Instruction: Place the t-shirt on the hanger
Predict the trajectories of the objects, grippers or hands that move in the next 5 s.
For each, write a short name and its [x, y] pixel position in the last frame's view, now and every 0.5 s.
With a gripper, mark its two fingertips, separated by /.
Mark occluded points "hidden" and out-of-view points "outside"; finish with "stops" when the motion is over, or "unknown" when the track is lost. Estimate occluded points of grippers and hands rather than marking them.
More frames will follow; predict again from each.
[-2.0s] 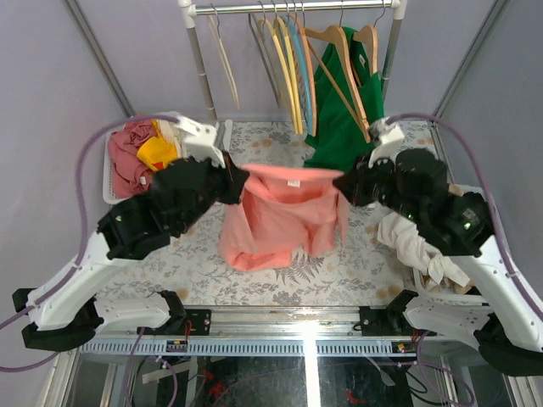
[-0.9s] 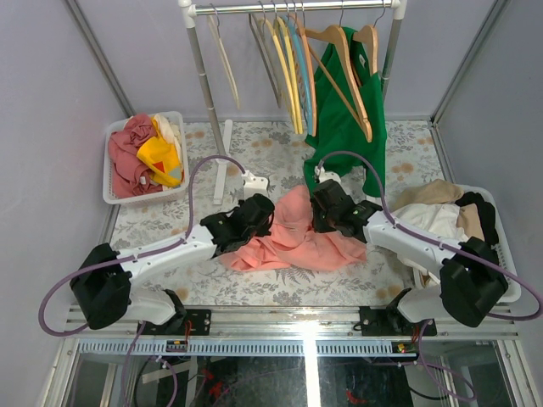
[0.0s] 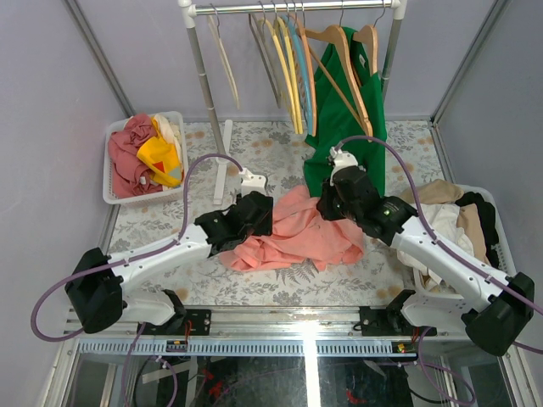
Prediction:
robot's left gripper: [256, 220]/[270, 221] [254, 218]/[262, 220] [260, 193]/[261, 193] [252, 84]/[254, 84] [240, 87]/[241, 87] [253, 211]/[254, 212] [264, 238]/[264, 238] [264, 226]/[265, 226] [266, 220]/[267, 220] stops
robot's right gripper: [319, 206]/[321, 206] [319, 204]/[320, 204] [320, 193]/[322, 193] [347, 96]/[349, 96] [362, 91]/[364, 91] [335, 214]/[336, 213] [322, 237]/[323, 237] [317, 228]/[328, 227] [326, 150]/[346, 145] [330, 93]/[350, 90] [350, 77]/[369, 76]

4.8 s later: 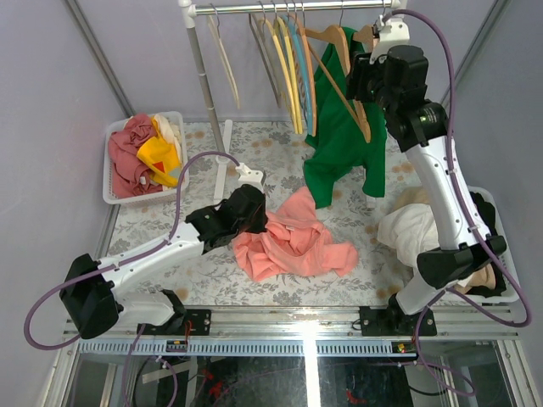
wooden hanger: [341, 75] [340, 75] [342, 76] [347, 76] [358, 95] [370, 157] [361, 229] [346, 248] [343, 249] [339, 241] [330, 245]
robot's left gripper: [265, 219]/[266, 219] [264, 219]/[265, 219] [263, 217]/[264, 217] [263, 217]/[264, 217] [264, 217]/[265, 217] [263, 217]/[264, 217] [262, 215]/[263, 215] [261, 212]/[262, 213] [263, 207]/[264, 207] [266, 204]/[267, 204] [266, 204]/[267, 204]
robot's right gripper: [348, 79]/[368, 77] [341, 84]/[356, 82] [343, 81]/[345, 81] [353, 71]/[355, 71] [361, 102]/[364, 101] [383, 171]/[386, 171] [372, 249]/[374, 248] [363, 260]/[365, 259] [357, 262]/[358, 261] [352, 249]/[353, 249] [345, 260]/[346, 259]

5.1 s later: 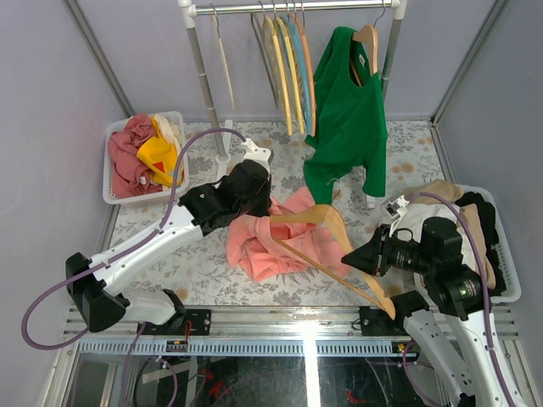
pink t-shirt: [286, 237] [285, 236] [284, 236] [286, 235] [287, 235] [281, 237] [274, 240] [267, 243] [261, 246] stops
wooden hanger: [327, 247] [322, 240] [317, 235] [316, 233] [316, 231] [313, 233] [309, 237] [305, 240] [302, 244] stops
robot's left gripper: [269, 203]/[270, 204] [280, 204]/[281, 204] [292, 200]/[293, 201] [305, 194]/[306, 194] [319, 194]/[323, 196] [310, 197]/[327, 208] [293, 176]/[315, 194] [287, 192]/[306, 213] [285, 197]/[297, 211] [279, 197]/[290, 213] [279, 209]/[287, 221]
robot's right gripper: [342, 258]/[343, 257] [335, 249]/[336, 248] [333, 246]/[333, 245] [331, 246]/[332, 245] [331, 244]/[331, 243] [327, 243]/[327, 242] [327, 243]/[327, 242] [324, 250]/[324, 248] [313, 254]/[312, 253] [310, 250]/[309, 249] [310, 251]/[310, 249]

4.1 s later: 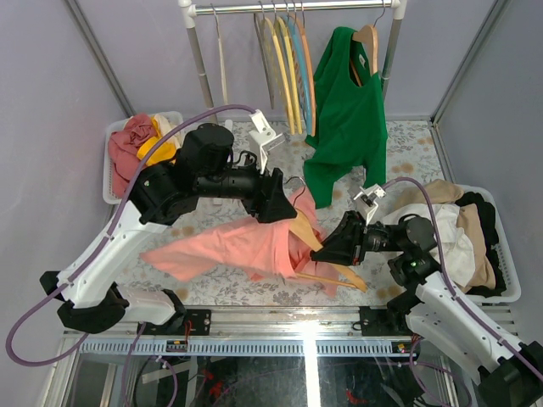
wooden hanger: [301, 244] [301, 242] [300, 240] [300, 238] [299, 236] [299, 234] [298, 232] [298, 230] [297, 228] [297, 226] [292, 216]
robot's left gripper: [286, 199]/[297, 212] [277, 197]/[288, 213] [280, 209]/[288, 221] [291, 217]/[292, 219] [291, 216]/[292, 218] [289, 215]/[290, 217] [289, 216]/[291, 218] [291, 216]/[293, 219] [293, 213]/[294, 215] [288, 205]/[290, 207] [287, 189]/[288, 191]
robot's right gripper: [312, 255]/[311, 253] [310, 251]/[309, 249] [310, 251]/[310, 249] [311, 253]/[311, 251] [312, 247]/[312, 239] [319, 231]/[326, 224] [324, 234]/[334, 231] [317, 235]/[325, 231] [320, 228]/[320, 228] [337, 232]/[337, 232] [338, 233]/[338, 233]

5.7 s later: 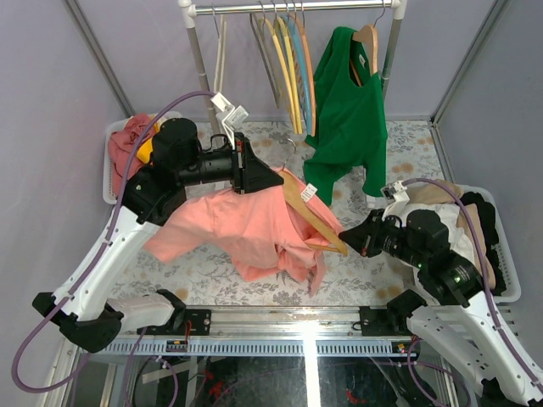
pink t-shirt: [253, 226] [267, 243] [276, 255] [280, 263] [279, 263] [278, 262] [277, 262] [276, 261] stops
wooden hanger: [287, 207] [307, 249] [317, 275] [321, 290] [319, 289] [317, 287] [316, 285] [314, 283] [312, 281] [311, 279] [309, 276]
robot's left gripper: [279, 173]/[281, 175] [282, 157]/[284, 158] [258, 123]/[259, 123] [265, 193]/[266, 193] [257, 197]/[258, 197] [255, 198]/[256, 198] [256, 201]/[257, 201] [257, 210]/[258, 210] [259, 212]/[260, 212] [265, 216]/[270, 219] [266, 231]/[273, 239]
robot's right gripper: [341, 236]/[341, 236] [340, 244]/[340, 244] [348, 276]/[348, 276] [343, 278]/[351, 278] [325, 255]/[335, 255] [323, 271]/[333, 272] [325, 271]/[337, 272] [319, 275]/[326, 276] [317, 268]/[318, 268] [315, 261]/[315, 261] [312, 257]/[312, 257]

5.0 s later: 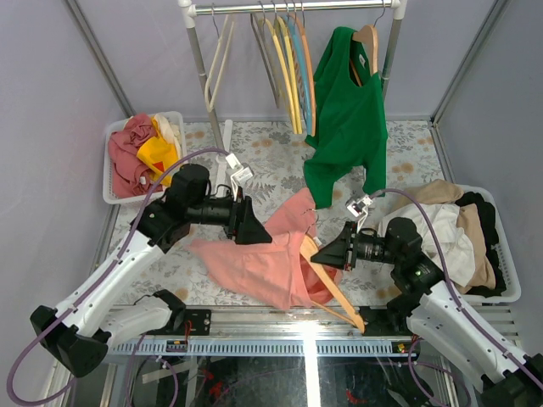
pink t-shirt: [273, 259] [271, 258] [269, 258] [267, 258] [265, 258] [261, 256] [255, 251] [255, 247] [260, 246] stops
wooden hanger: [309, 276] [306, 271] [303, 266] [300, 261] [297, 256] [294, 248] [291, 239] [291, 238] [293, 245] [296, 249] [302, 250]
robot's left gripper: [266, 231]/[273, 239] [278, 240]/[283, 251] [283, 240]/[289, 251] [297, 246]/[298, 248] [297, 243]/[298, 245] [287, 230]/[288, 232] [286, 216]/[288, 219] [284, 225]/[285, 228] [286, 229]/[286, 232] [289, 230]/[289, 233] [299, 227]/[299, 230]
robot's right gripper: [312, 257]/[312, 257] [308, 258]/[308, 257] [307, 254]/[307, 254] [305, 253]/[305, 252] [306, 249]/[306, 244] [320, 227]/[329, 222] [327, 235]/[338, 232] [322, 251]/[331, 247] [321, 256]/[329, 252] [326, 246]/[331, 245] [326, 256]/[331, 254]

